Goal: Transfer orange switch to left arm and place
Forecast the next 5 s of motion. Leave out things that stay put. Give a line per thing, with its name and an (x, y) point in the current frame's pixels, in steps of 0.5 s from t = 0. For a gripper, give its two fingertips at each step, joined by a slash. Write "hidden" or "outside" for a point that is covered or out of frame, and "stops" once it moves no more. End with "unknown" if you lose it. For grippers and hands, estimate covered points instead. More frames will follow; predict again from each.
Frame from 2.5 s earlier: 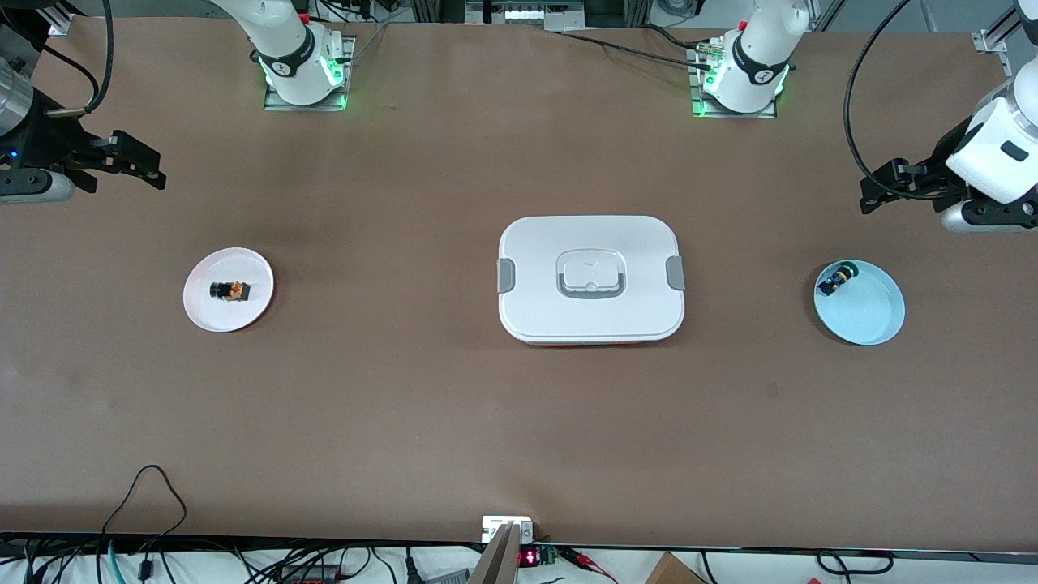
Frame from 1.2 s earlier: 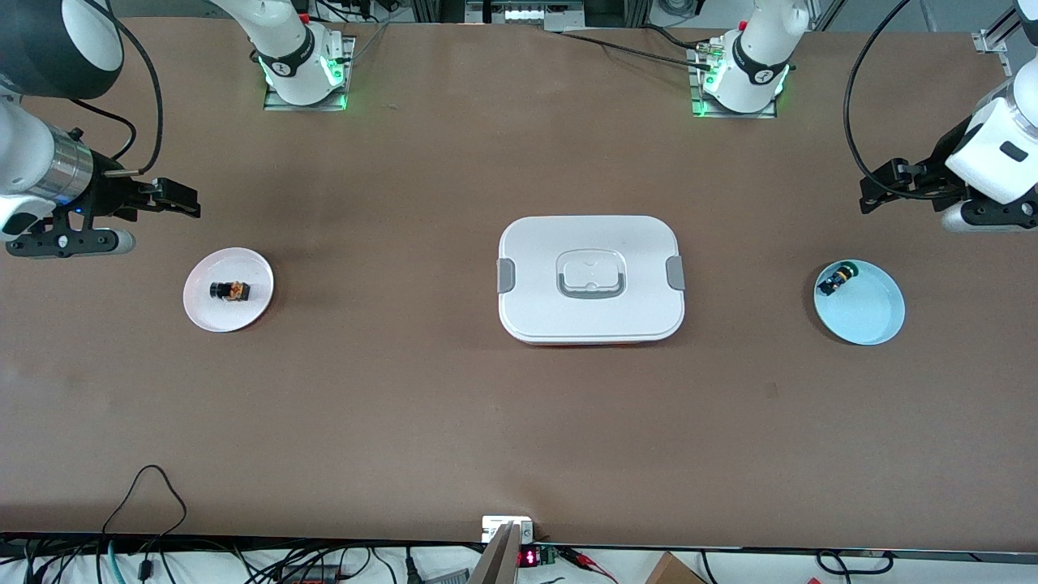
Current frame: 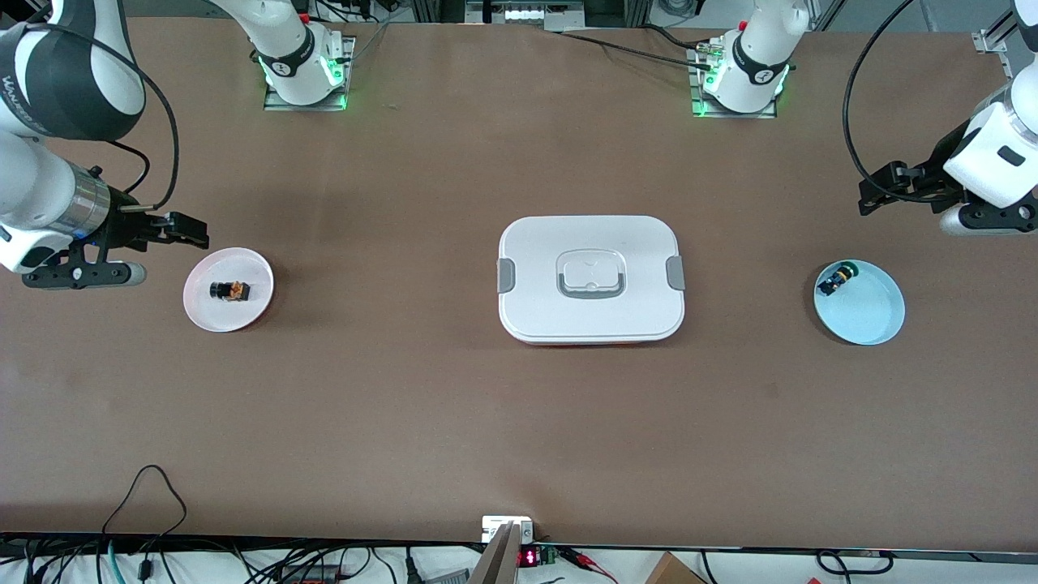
robot's right gripper: (147, 246)/(203, 244) (152, 261)/(207, 259) (159, 284)/(213, 283) (183, 291)/(232, 290) (191, 288)/(237, 288) (201, 294)/(246, 294) (204, 292)/(247, 291) (202, 290)/(245, 290) (204, 289)/(247, 289) stops

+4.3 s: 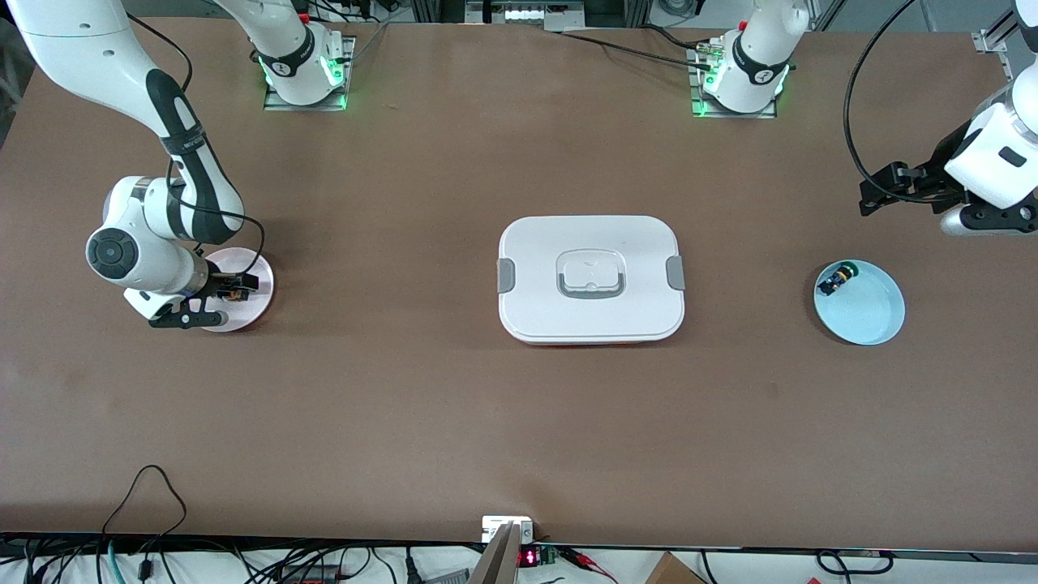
orange and black switch: (230, 292) (230, 292) (230, 292) (226, 292) (238, 286) (252, 280) (327, 244) (408, 207) (496, 152) (543, 115) (576, 99)
robot's left gripper: (864, 210)/(930, 208) (864, 210)/(930, 208) (864, 210)/(930, 208) (864, 210)/(930, 208) (864, 210)/(930, 208) (866, 210)/(932, 208) (866, 207)/(931, 205) (816, 180)/(872, 184) (786, 127)/(817, 140) (793, 117)/(786, 136) (708, 149)/(691, 168)
robot's right gripper: (207, 289)/(249, 288) (209, 288)/(250, 287) (213, 289)/(245, 286) (203, 296)/(236, 290) (205, 295)/(240, 286) (230, 286)/(267, 269) (259, 269)/(295, 244) (363, 244)/(394, 209) (484, 178)/(506, 133) (543, 139)/(550, 89) (586, 121)/(582, 71)

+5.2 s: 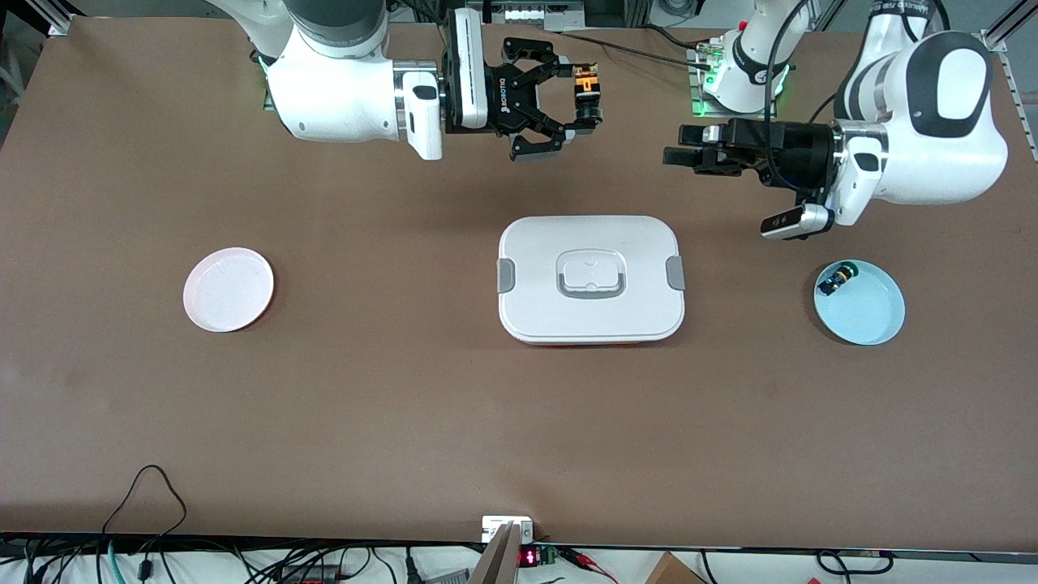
orange and black switch: (587, 97) (592, 108) (590, 118) (593, 118) (594, 115) (597, 114) (607, 112) (639, 124) (690, 155) (754, 200) (832, 268)
robot's left gripper: (679, 136)/(664, 156) (610, 118)/(606, 142) (598, 104)/(596, 129) (587, 103)/(587, 122) (577, 89)/(578, 105) (580, 87)/(581, 100) (589, 88)/(590, 102) (616, 99)/(618, 113) (680, 132)/(689, 146) (742, 181)/(757, 193) (825, 242)/(839, 254)
robot's right gripper: (593, 124)/(588, 74) (598, 135)/(596, 84) (596, 147)/(596, 96) (600, 142)/(600, 91) (601, 141)/(600, 90) (604, 139)/(604, 88) (604, 142)/(604, 81) (597, 148)/(598, 79) (545, 176)/(553, 108) (496, 201)/(506, 132) (493, 195)/(502, 125)

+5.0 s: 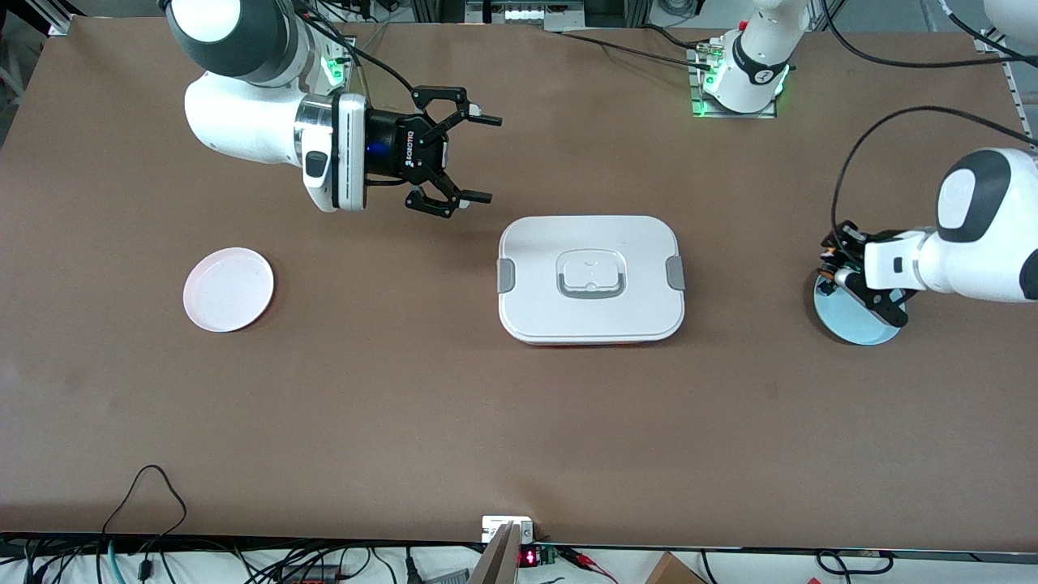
orange and black switch: (832, 268) (855, 295) (862, 309) stops
robot's left gripper: (825, 242)/(839, 254) (858, 277)/(869, 292) (872, 299)/(880, 316) (869, 302)/(877, 326) (870, 288)/(884, 329) (864, 259)/(891, 298) (858, 229)/(905, 261) (848, 238)/(906, 254) (872, 246)/(937, 238) (876, 220)/(942, 215) (859, 219)/(925, 216)
robot's right gripper: (493, 195)/(502, 125) (468, 206)/(479, 146) (390, 216)/(408, 170) (295, 194)/(333, 163) (174, 188)/(232, 171) (115, 200)/(181, 196) (112, 194)/(178, 192) (107, 186)/(173, 184) (103, 186)/(170, 185) (98, 185)/(165, 184) (93, 178)/(161, 177)

